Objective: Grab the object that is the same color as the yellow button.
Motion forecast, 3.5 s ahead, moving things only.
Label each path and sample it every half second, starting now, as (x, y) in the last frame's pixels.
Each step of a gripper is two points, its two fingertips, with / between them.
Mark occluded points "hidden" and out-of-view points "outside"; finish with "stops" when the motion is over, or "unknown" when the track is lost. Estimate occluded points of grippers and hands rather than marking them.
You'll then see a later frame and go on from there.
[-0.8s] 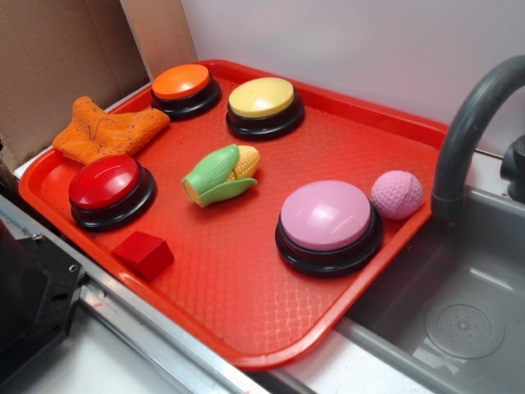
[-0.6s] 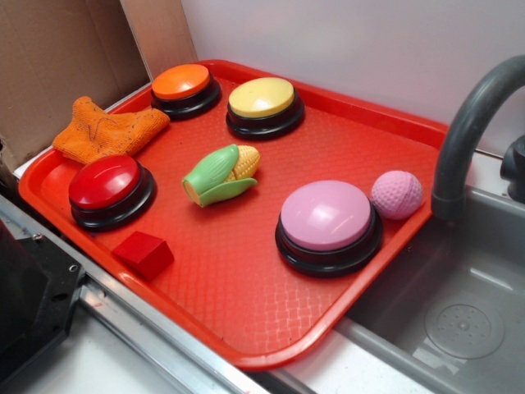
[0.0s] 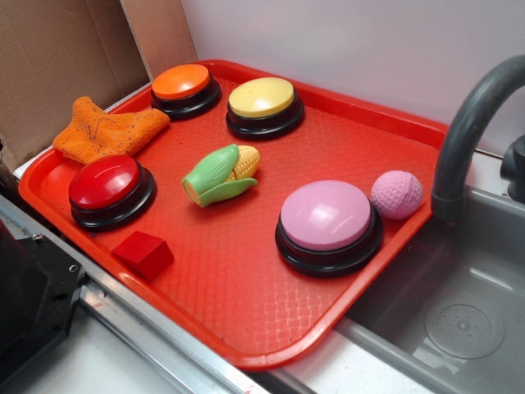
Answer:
robot's right gripper: outside outside (181, 91)/(225, 116) (187, 122)/(227, 143) (199, 151)/(239, 173) (207, 167)/(247, 190) (211, 170)/(247, 192) (195, 171)/(231, 195)

